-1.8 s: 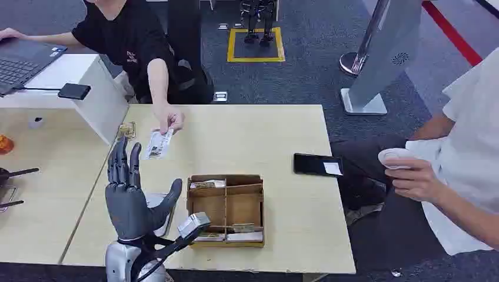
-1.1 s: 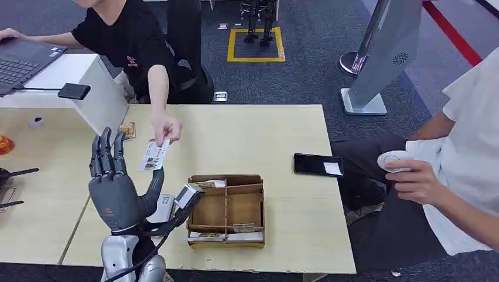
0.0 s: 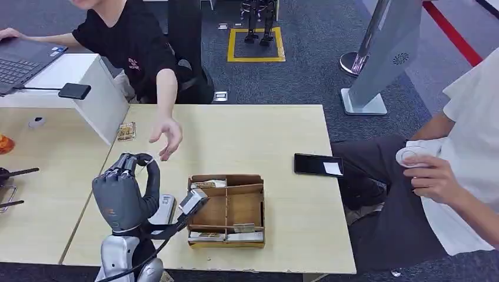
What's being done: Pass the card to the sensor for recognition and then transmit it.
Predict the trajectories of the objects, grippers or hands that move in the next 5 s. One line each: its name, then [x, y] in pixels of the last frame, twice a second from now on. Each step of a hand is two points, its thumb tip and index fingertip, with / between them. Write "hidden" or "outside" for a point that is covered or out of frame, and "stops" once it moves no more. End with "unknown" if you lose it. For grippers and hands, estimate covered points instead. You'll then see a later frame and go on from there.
white ID card: [145, 161] [170, 198] [184, 196] [198, 195] [211, 193] [187, 175] [166, 165] [162, 174] [163, 190] [160, 198] [156, 198]
round white and black controller: [413, 157] [412, 169] [403, 173] [394, 177] [384, 181] [388, 210] [397, 217] [420, 227] [428, 233] [417, 236] [407, 238]
robot hand: [153, 162]/[150, 158] [181, 189]/[179, 183] [187, 189]/[183, 183] [193, 188]/[188, 183] [199, 188]/[193, 183] [178, 172]/[171, 166] [157, 163]/[149, 159] [154, 171]/[147, 165] [155, 187]/[150, 179] [149, 195]/[146, 187] [143, 195]/[142, 188]
right hand of person in black: [150, 141]/[161, 155] [197, 140]/[211, 143] [206, 139]/[220, 141] [215, 138]/[230, 139] [225, 137]/[240, 138] stops
hand of person in white: [418, 155]/[403, 161] [419, 163]/[395, 173] [407, 166]/[386, 176] [395, 170]/[376, 179] [383, 173]/[366, 181] [386, 202]/[367, 209] [394, 208]/[375, 216] [417, 217]/[397, 225] [424, 222]/[405, 232] [411, 225]/[396, 237] [401, 229]/[388, 242]

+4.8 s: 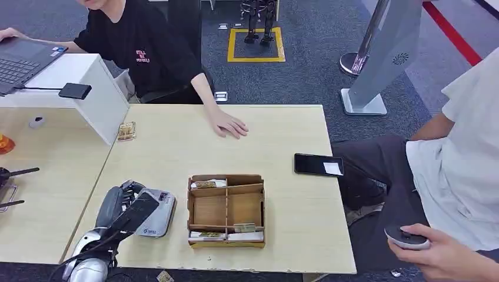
white ID card: [157, 197] [155, 199] [153, 201] [151, 203] [148, 204] [146, 205] [145, 207] [145, 210] [146, 211] [148, 201] [152, 184]
round white and black controller: [407, 238] [406, 239] [405, 241] [404, 243] [401, 245] [400, 247] [400, 247] [400, 246] [405, 237] [413, 212] [394, 188]
robot hand: [144, 195]/[142, 187] [142, 196]/[143, 189] [140, 198]/[144, 191] [138, 200]/[144, 193] [136, 201]/[142, 194] [136, 202]/[141, 194] [136, 204]/[142, 197] [137, 208]/[144, 201] [138, 209]/[145, 202] [141, 199]/[144, 193] [148, 181]/[144, 175]
hand of person in white: [402, 228]/[388, 241] [401, 230]/[388, 243] [400, 231]/[388, 245] [399, 233]/[388, 247] [396, 235]/[386, 250] [395, 237]/[386, 252] [394, 239]/[386, 253] [395, 237]/[386, 252] [400, 226]/[389, 241] [410, 202]/[393, 217] [398, 178]/[375, 195]

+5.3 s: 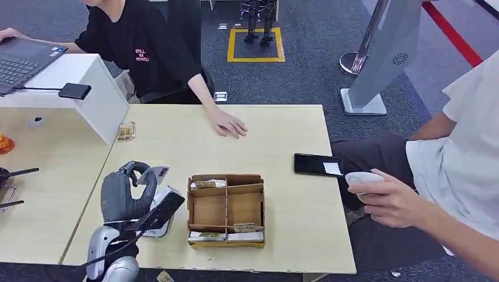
white ID card: [153, 175] [144, 135] [136, 109] [129, 104] [131, 102] [133, 101] [127, 129] stops
round white and black controller: [365, 181] [330, 183] [306, 189] [299, 201] [385, 171] [472, 141] [494, 152] [485, 157] [476, 157] [467, 154] [458, 156]
robot hand: [150, 174]/[147, 167] [145, 136]/[141, 130] [138, 112]/[133, 104] [129, 107]/[124, 97] [138, 108]/[131, 98] [147, 110]/[139, 98] [111, 160]/[150, 125] [186, 255]/[190, 181] [198, 248]/[195, 227] [204, 249]/[206, 231] [217, 258]/[225, 235]
right hand of person in black: [225, 136]/[238, 138] [198, 128]/[209, 136] [166, 118]/[174, 129] [129, 104]/[129, 112] [134, 102]/[133, 111] [138, 100]/[136, 109] [120, 129]/[127, 136] [119, 125]/[119, 136] [118, 119]/[119, 134] [121, 122]/[119, 131] [124, 117]/[121, 129]
hand of person in white: [372, 171]/[349, 189] [337, 173]/[314, 192] [313, 178]/[289, 199] [307, 189]/[277, 210] [401, 163]/[363, 164] [494, 136]/[448, 118] [497, 152]/[475, 144] [490, 152]/[466, 153] [480, 154]/[455, 156] [470, 151]/[447, 152] [460, 152]/[439, 155]

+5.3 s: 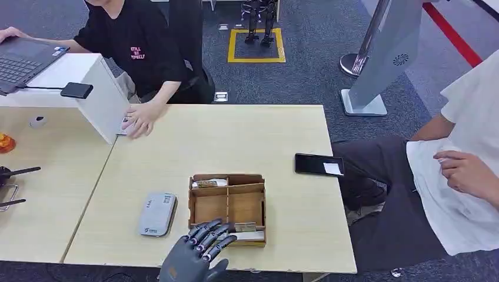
white ID card: [126, 126] [126, 126] [135, 125] [144, 125] [149, 125] [150, 126] [148, 126] [146, 126] [145, 122] [144, 123] [146, 119]
round white and black controller: [452, 157] [443, 160] [436, 162] [432, 166] [429, 172] [429, 173] [430, 174] [431, 175] stops
robot hand: [225, 263]/[235, 238] [225, 265]/[238, 240] [225, 263]/[238, 240] [223, 256]/[235, 230] [219, 246]/[230, 217] [216, 247]/[230, 228] [213, 247]/[228, 229] [211, 247]/[225, 227] [207, 247]/[221, 231] [206, 246]/[218, 229] [202, 245]/[208, 235]
right hand of person in black: [126, 115]/[122, 128] [126, 116]/[117, 127] [136, 114]/[126, 126] [141, 115]/[137, 129] [140, 116]/[142, 132] [140, 117]/[144, 134] [138, 117]/[143, 133] [135, 116]/[140, 131] [136, 111]/[135, 125] [139, 114]/[137, 126] [142, 110]/[138, 122]
hand of person in white: [454, 153]/[434, 157] [445, 155]/[425, 160] [438, 156]/[419, 162] [433, 160]/[413, 166] [431, 164]/[410, 172] [431, 166]/[411, 174] [432, 166]/[412, 175] [434, 167]/[414, 176] [434, 168]/[414, 178] stops

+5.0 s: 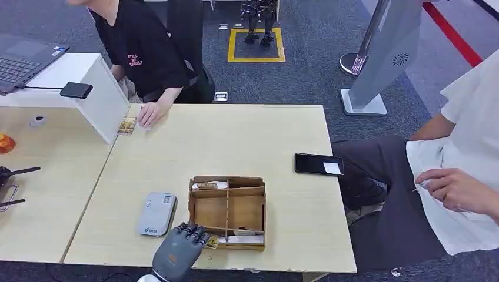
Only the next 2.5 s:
yellow patterned card: [208, 241] [210, 242] [207, 211] [204, 181] [177, 149] [144, 118]
round white and black controller: [433, 178] [434, 165] [413, 157] [392, 148] [361, 173] [328, 207]
robot hand: [202, 245]/[208, 235] [203, 247]/[210, 236] [199, 220]/[204, 207] [194, 192]/[199, 179] [168, 159]/[169, 144] [137, 123]/[133, 109]
right hand of person in black: [142, 110]/[138, 122] [140, 114]/[136, 127] [138, 117]/[137, 130] [137, 121]/[138, 133] [137, 115]/[138, 125] [137, 107]/[137, 114]
hand of person in white: [435, 170]/[416, 181] [438, 159]/[419, 166] [419, 151]/[398, 159] [400, 143]/[377, 152] [370, 165]/[346, 180] [338, 196]/[313, 217]

